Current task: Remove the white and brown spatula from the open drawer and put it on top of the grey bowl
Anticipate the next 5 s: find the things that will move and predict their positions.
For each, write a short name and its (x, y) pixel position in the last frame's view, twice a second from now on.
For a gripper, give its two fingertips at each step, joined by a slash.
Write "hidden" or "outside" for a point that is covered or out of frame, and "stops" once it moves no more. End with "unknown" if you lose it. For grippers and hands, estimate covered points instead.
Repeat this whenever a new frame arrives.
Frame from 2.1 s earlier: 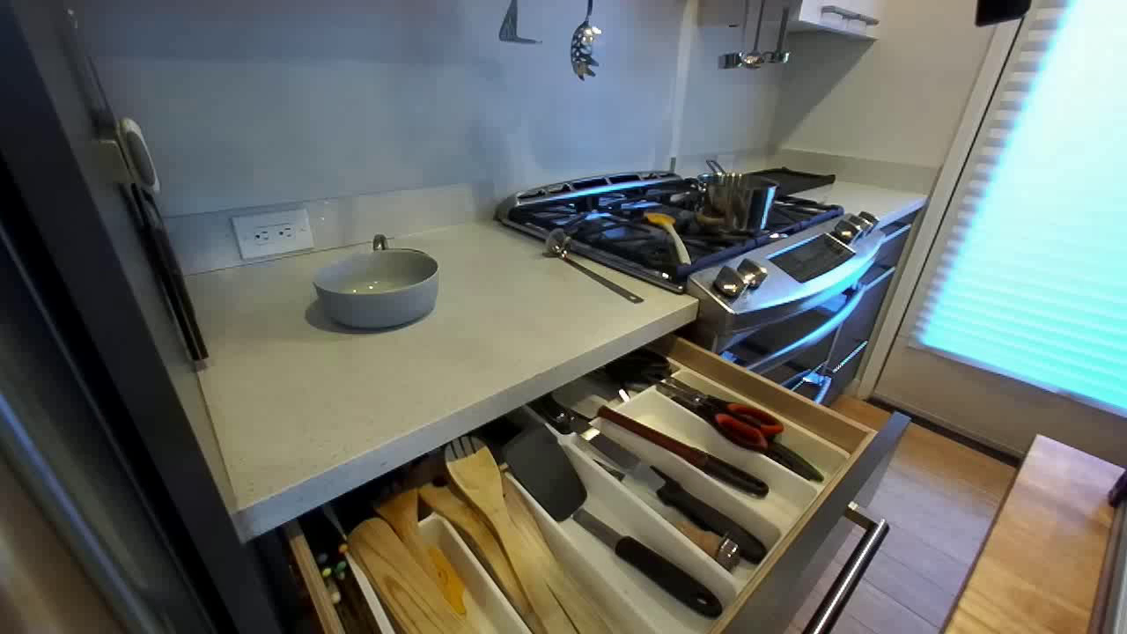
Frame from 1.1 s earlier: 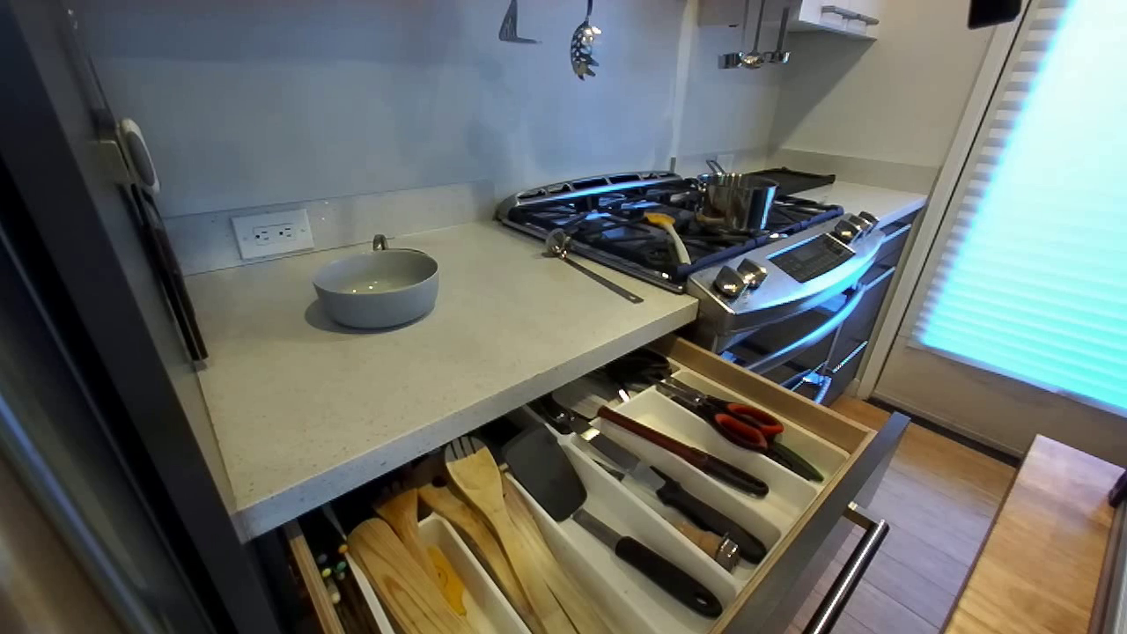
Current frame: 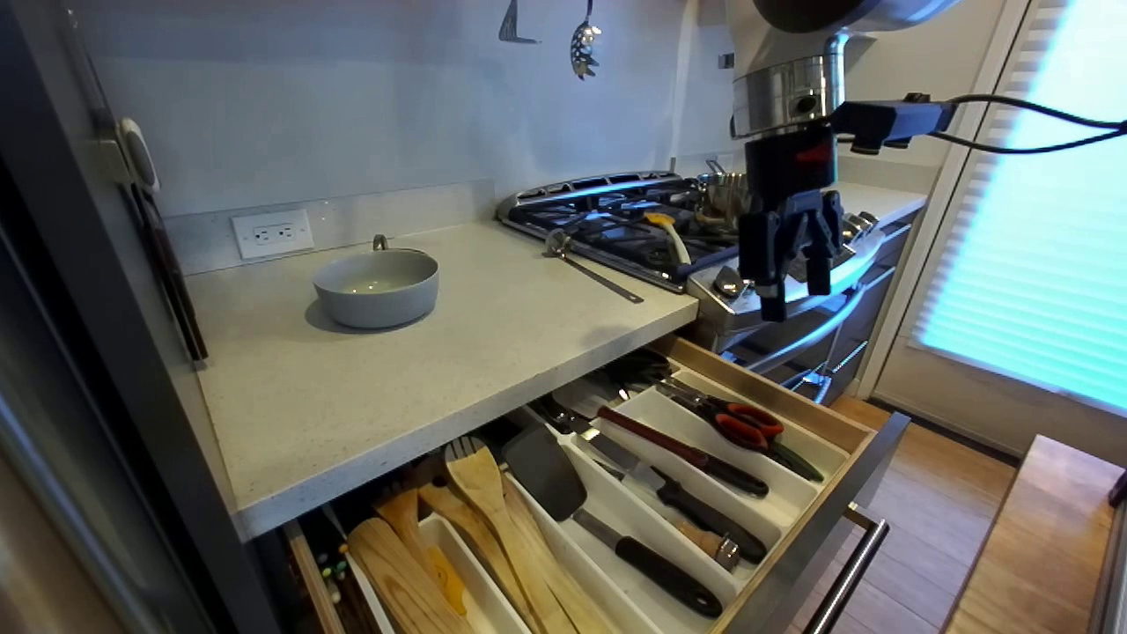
white and brown spatula: (634, 426) (634, 426) (634, 426) (634, 426) (634, 426) (634, 426) (637, 428) (641, 423) (647, 416) (651, 403) (635, 328)
gripper: (818, 294)/(778, 319) (752, 301)/(713, 325) (735, 398)/(702, 429) (696, 400)/(664, 431) (660, 420)/(634, 451) (645, 435)/(636, 445) (647, 436)/(641, 443) (671, 447)/(665, 456) (715, 481)/(714, 492) (673, 423)/(674, 433) (658, 356)/(657, 360)

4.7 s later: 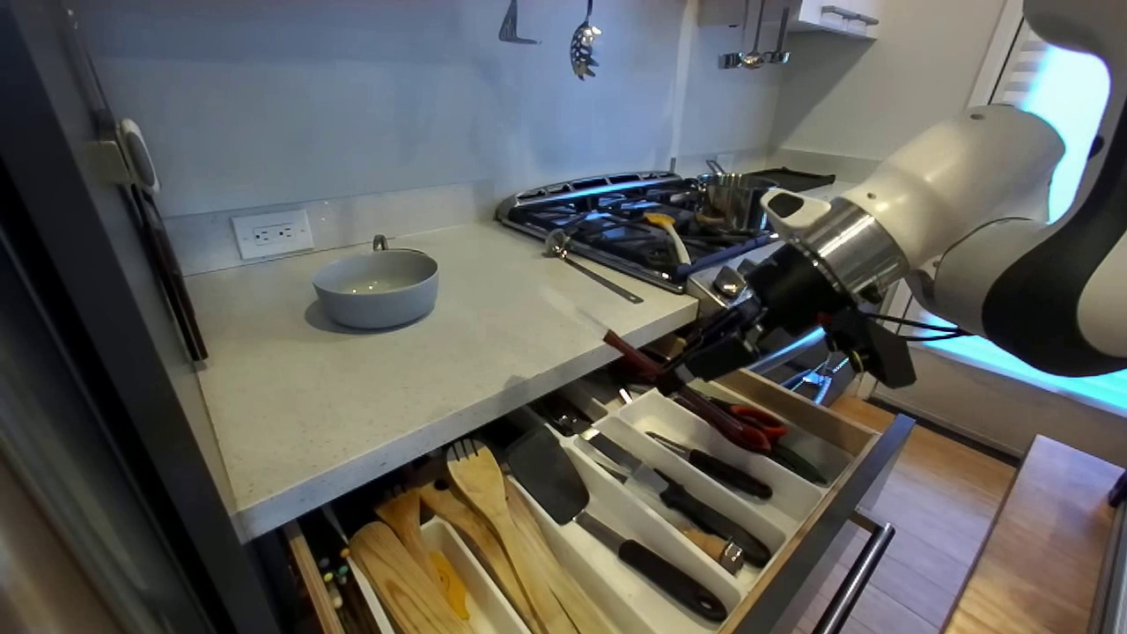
white and brown spatula: (646, 365) (624, 309) (524, 237) (462, 189) (446, 178) (407, 166) (404, 194) (400, 221) (395, 241) (386, 250) (378, 258)
gripper: (660, 386)/(660, 393) (645, 339)/(642, 342) (516, 239)/(506, 237) (470, 220)/(458, 216) (450, 200)/(436, 193) (411, 174)/(397, 169) (411, 186)/(396, 182) (414, 225)/(400, 226) (400, 258)/(387, 261) (382, 250)/(368, 252) (379, 255)/(365, 256)

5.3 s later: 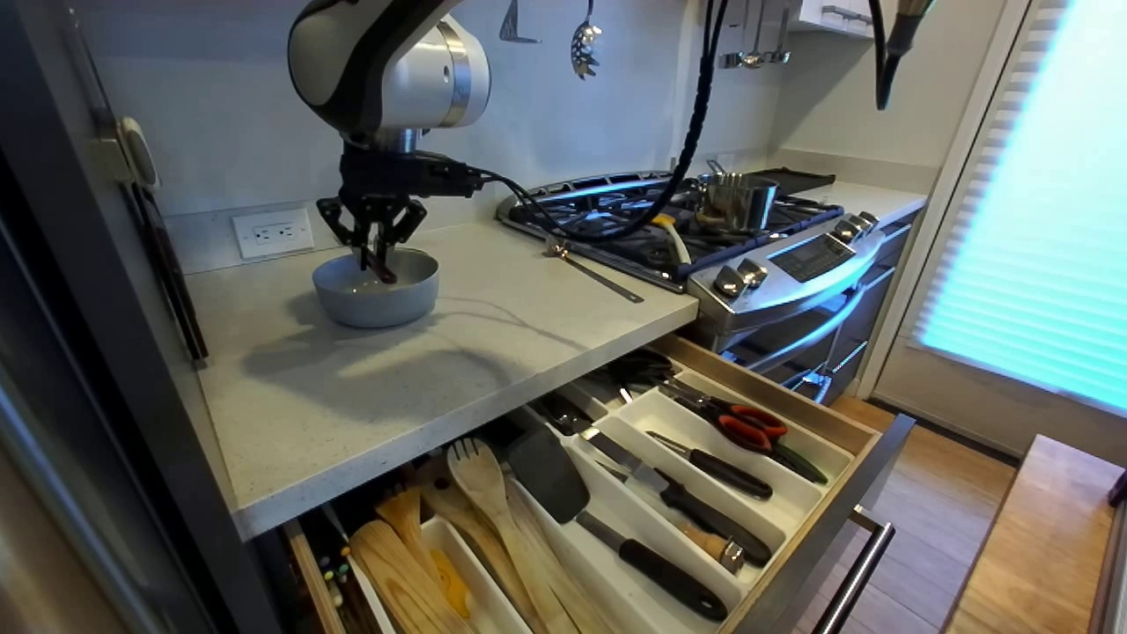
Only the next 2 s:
gripper: (382, 266)/(367, 268) (392, 252)/(348, 253) (387, 203)/(319, 200) (416, 165)/(345, 157) (452, 163)/(378, 155)

